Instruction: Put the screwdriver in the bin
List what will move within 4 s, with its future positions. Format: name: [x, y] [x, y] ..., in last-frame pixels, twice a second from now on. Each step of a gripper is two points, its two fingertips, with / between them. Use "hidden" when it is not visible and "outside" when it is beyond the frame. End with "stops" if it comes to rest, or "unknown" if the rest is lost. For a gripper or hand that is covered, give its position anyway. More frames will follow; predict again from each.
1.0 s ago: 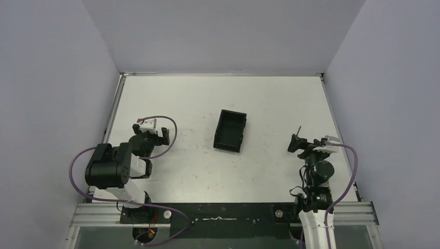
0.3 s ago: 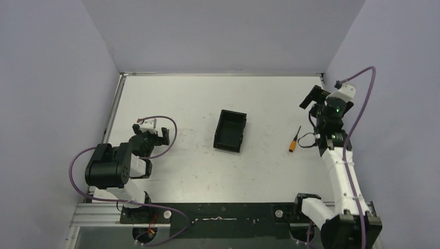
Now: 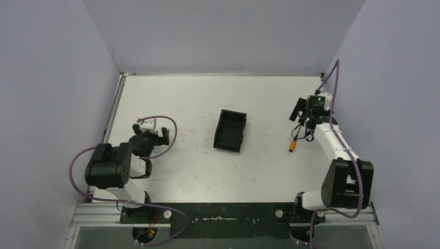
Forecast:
orange-handled screwdriver: [295, 140] [295, 140] [296, 127] [257, 101] [232, 128] [231, 134] stops
right gripper: [291, 119]/[326, 125] [294, 136]/[298, 137] [296, 122]/[300, 123] [255, 98]/[260, 98] [229, 124]/[233, 123] [226, 128]/[235, 126] [224, 118]/[254, 111] [253, 120]/[285, 119] [274, 135]/[307, 139]

